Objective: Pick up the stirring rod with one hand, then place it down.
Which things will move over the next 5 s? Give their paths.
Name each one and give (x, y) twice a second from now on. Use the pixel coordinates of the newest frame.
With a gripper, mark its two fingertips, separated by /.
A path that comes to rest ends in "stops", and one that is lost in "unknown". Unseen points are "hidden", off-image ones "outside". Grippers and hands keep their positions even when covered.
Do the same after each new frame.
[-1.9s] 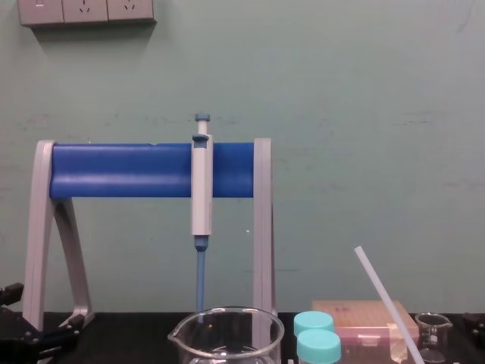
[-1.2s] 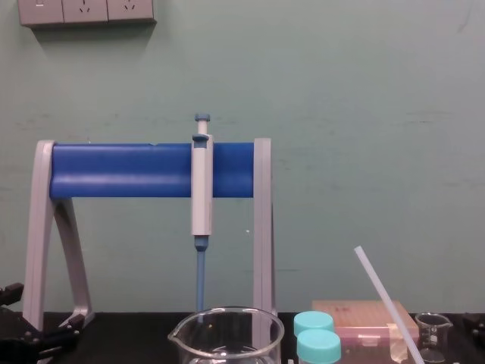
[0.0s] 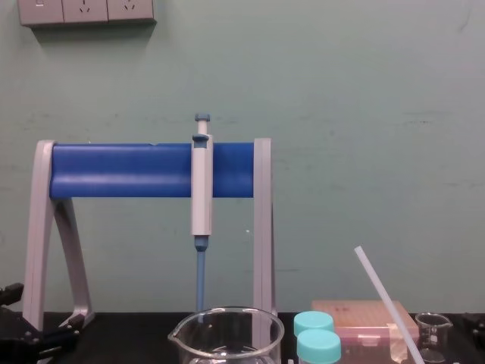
translucent white stirring rod: (408, 340) (408, 340) (408, 340) (408, 340) (408, 340) (408, 340) (408, 340) (408, 340) (410, 340) (413, 339) (415, 333)
right gripper: (466, 321)/(483, 291) (468, 285)/(483, 257) (432, 282)/(458, 252) (396, 279)/(431, 248) (366, 278)/(409, 246) (362, 285)/(403, 256) (358, 293)/(397, 266) (359, 293)/(394, 270) (365, 290)/(391, 273) (372, 286)/(389, 276) (378, 278)/(387, 273)

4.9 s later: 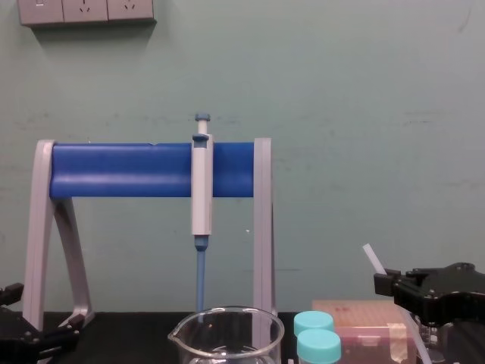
translucent white stirring rod: (415, 338) (414, 314) (414, 286) (417, 249) (421, 248) (426, 248) stops
right gripper: (378, 284)/(386, 278) (379, 256)/(388, 251) (382, 224)/(391, 219) (389, 187)/(398, 181) (395, 187)/(406, 181) (402, 187)/(413, 181) stops

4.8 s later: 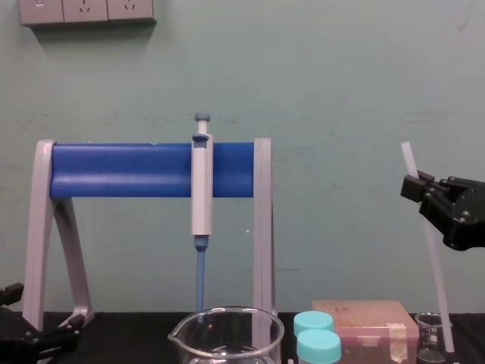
translucent white stirring rod: (428, 247) (428, 247) (428, 247) (428, 247) (428, 247) (426, 247) (420, 247) (411, 251) (411, 255) (412, 261) (410, 275)
right gripper: (405, 186)/(416, 180) (405, 186)/(416, 180) (405, 186)/(416, 180) (405, 186)/(416, 180) (405, 186)/(416, 180) (403, 186)/(414, 180) (396, 187)/(407, 181) (386, 189)/(397, 182) (386, 193)/(397, 186) (386, 199)/(398, 192) (383, 213)/(395, 207)

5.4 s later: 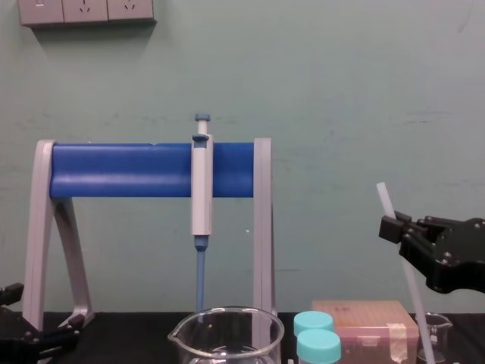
translucent white stirring rod: (411, 289) (408, 308) (411, 323) (412, 330) (411, 330) (406, 332) (405, 336) (405, 340) stops
right gripper: (383, 227)/(395, 221) (380, 246)/(391, 240) (381, 263)/(391, 257) (382, 271)/(392, 265) (380, 271)/(391, 263) (370, 273)/(391, 256) (366, 274)/(398, 248) (362, 275)/(405, 240) (386, 238)/(434, 204) (428, 255)/(476, 221) (448, 290)/(483, 259)

